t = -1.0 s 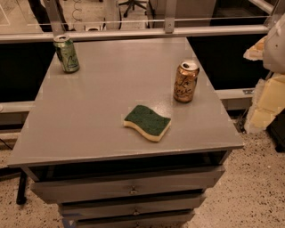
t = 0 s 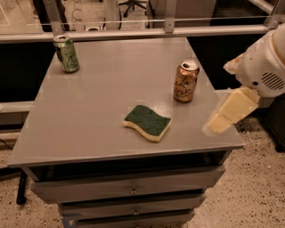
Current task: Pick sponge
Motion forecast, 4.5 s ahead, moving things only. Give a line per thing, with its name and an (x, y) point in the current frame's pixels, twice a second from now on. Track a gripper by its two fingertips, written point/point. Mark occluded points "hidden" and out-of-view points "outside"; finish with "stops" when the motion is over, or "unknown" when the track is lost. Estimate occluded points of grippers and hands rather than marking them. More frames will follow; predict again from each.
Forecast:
green and yellow sponge: (147, 122) (147, 122) (147, 122) (147, 122) (147, 122) (144, 123) (140, 123) (138, 122) (140, 117) (159, 91)
robot gripper: (207, 131)/(225, 67) (174, 131)/(202, 75) (159, 135)/(191, 85) (148, 142)/(182, 96) (137, 144)/(173, 102) (136, 141)/(165, 108) (134, 138)/(157, 114) (134, 135)/(153, 116) (135, 130)/(155, 111) (157, 103)/(175, 85)

